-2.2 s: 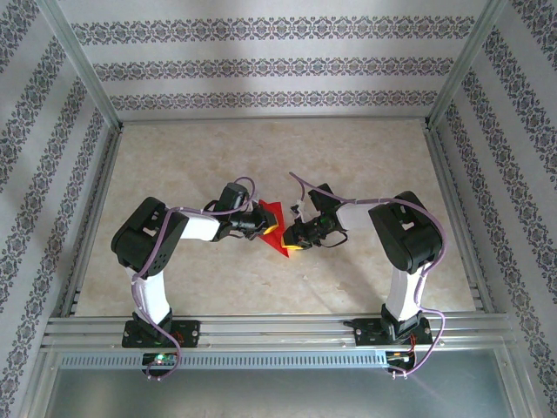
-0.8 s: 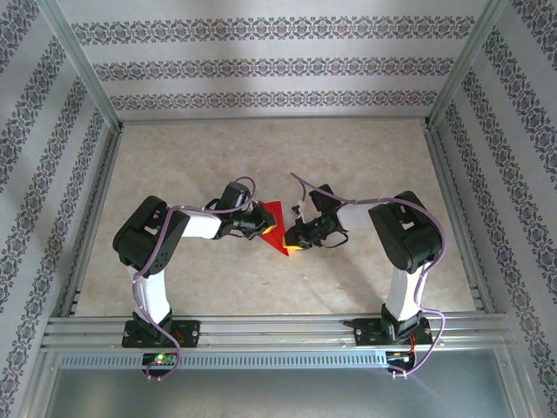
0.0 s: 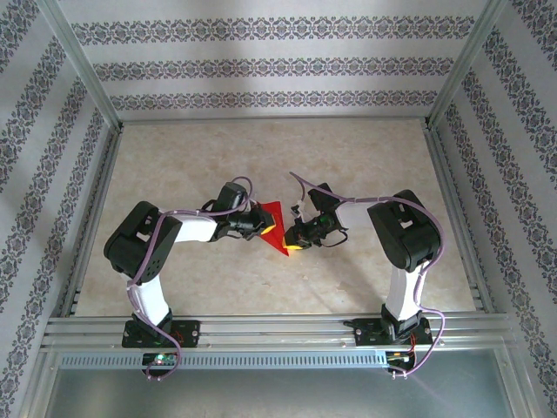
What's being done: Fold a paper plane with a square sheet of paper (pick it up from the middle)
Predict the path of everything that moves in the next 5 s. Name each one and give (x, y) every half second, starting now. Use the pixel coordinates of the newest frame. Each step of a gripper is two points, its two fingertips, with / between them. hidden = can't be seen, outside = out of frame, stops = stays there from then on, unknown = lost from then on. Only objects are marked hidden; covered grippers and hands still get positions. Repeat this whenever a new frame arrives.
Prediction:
robot's right gripper: (284, 246)/(285, 247) (284, 246)/(285, 247) (284, 246)/(286, 247) (284, 246)/(286, 247) (284, 246)/(286, 247) (288, 243)/(292, 245) (290, 238)/(294, 239) (280, 239)/(281, 239) (279, 243)/(280, 244) (284, 235)/(289, 237) (285, 242)/(290, 246)

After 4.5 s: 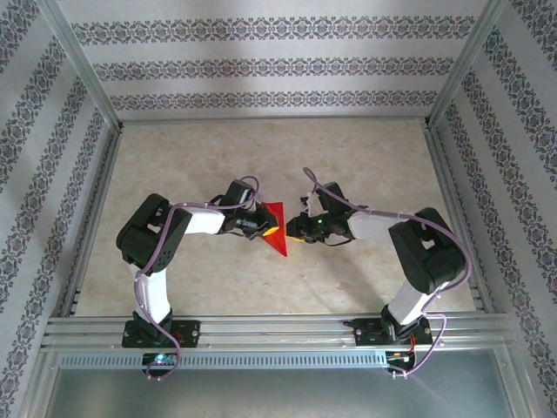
robot's right gripper: (284, 235)/(289, 237) (285, 242)/(290, 246) (285, 246)/(289, 248) (285, 249)/(286, 250) (284, 250)/(286, 250) (284, 249)/(286, 250) (284, 251)/(287, 252) (284, 251)/(287, 253) (278, 241)/(280, 241) (278, 247)/(279, 247) (277, 249)/(278, 250)

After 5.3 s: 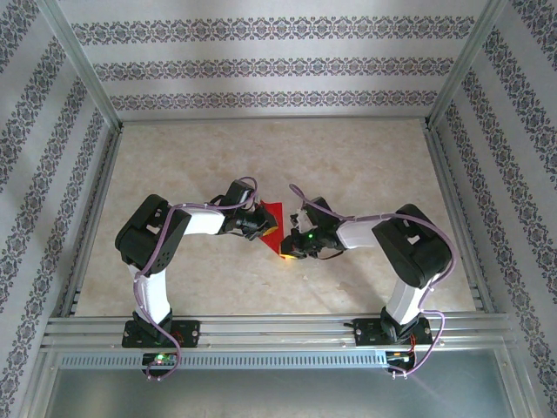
robot's left gripper: (275, 229)/(276, 228) (275, 229)/(276, 228) (275, 229)/(276, 228) (275, 229)/(276, 228) (275, 229)/(276, 228) (275, 229)/(276, 229) (275, 229)/(276, 229) (275, 229)/(277, 227) (269, 219)/(272, 218) (256, 206)/(258, 205) (240, 192)/(243, 191)
robot's right gripper: (280, 254)/(280, 254) (282, 249)/(284, 250) (282, 257)/(284, 257) (281, 244)/(282, 245) (278, 245)/(278, 246) (284, 262)/(285, 262) (280, 243)/(281, 243) (281, 247)/(281, 247) stops

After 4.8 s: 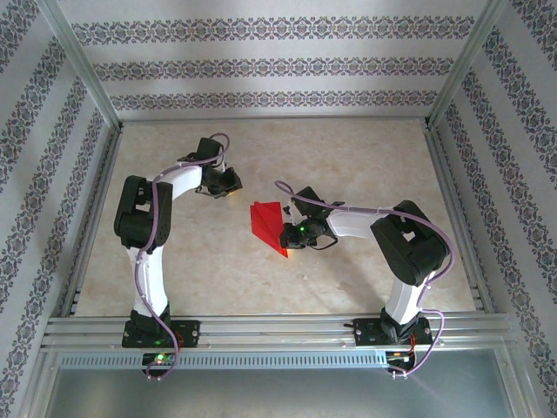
robot's left gripper: (238, 190)/(240, 189) (267, 210)/(269, 209) (267, 216)/(268, 216) (267, 217)/(267, 217) (267, 217)/(267, 217) (267, 218)/(267, 218) (267, 218)/(267, 218) (267, 211)/(272, 209) (257, 223)/(265, 217) (255, 222)/(262, 215) (254, 222)/(261, 215)
robot's right gripper: (284, 246)/(284, 246) (283, 246)/(283, 246) (284, 247)/(284, 247) (278, 232)/(278, 232) (273, 231)/(273, 231) (275, 237)/(275, 237) (287, 253)/(287, 253) (295, 233)/(302, 234) (283, 219)/(290, 220) (276, 218)/(281, 219) (276, 218)/(281, 218)

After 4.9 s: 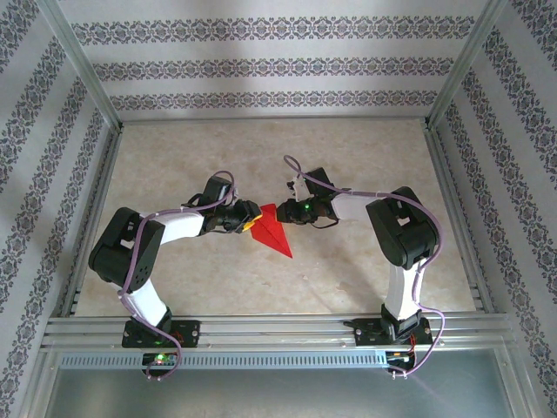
red folded paper: (269, 227) (269, 227) (267, 207) (264, 192) (260, 190) (249, 191) (211, 201) hidden (225, 218) (255, 226) (264, 228)
robot's left gripper: (254, 222)/(261, 215) (254, 223)/(261, 216) (253, 208)/(262, 199) (264, 189)/(267, 183) (266, 184)/(266, 183) (259, 191)/(259, 191) (219, 198)/(220, 198) (220, 207)/(221, 208) (231, 217)/(233, 219) (266, 222)/(275, 223) (280, 223)/(292, 223)
robot's right gripper: (276, 218)/(281, 219) (275, 220)/(276, 220) (275, 195)/(275, 195) (273, 180)/(273, 180) (273, 178)/(274, 179) (302, 175)/(307, 182) (332, 185)/(347, 191) (339, 194)/(356, 200) (342, 194)/(358, 201) (341, 194)/(356, 202) (337, 196)/(351, 204)

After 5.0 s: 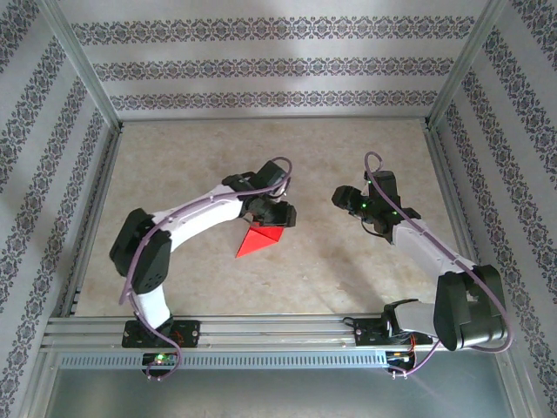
red folded paper: (264, 228) (264, 228) (263, 227) (262, 226) (261, 225) (261, 225) (261, 225) (260, 225) (265, 224) (286, 219) (293, 219)
robot's left gripper: (279, 223)/(291, 223) (253, 235)/(256, 235) (247, 237)/(247, 237) (247, 237)/(247, 237) (248, 237)/(248, 237) (248, 237)/(248, 237) (248, 237)/(248, 237) (248, 237)/(248, 237) (247, 235)/(249, 234) (258, 219)/(273, 220) (280, 221)/(292, 235)
robot's right gripper: (337, 196)/(351, 204) (322, 204)/(337, 212) (316, 205)/(330, 214) (289, 223)/(299, 231) (272, 229)/(278, 235) (272, 228)/(279, 234) (270, 227)/(277, 233) (268, 228)/(274, 232) (269, 228)/(270, 228) (292, 219)/(293, 219) (302, 223)/(302, 223)

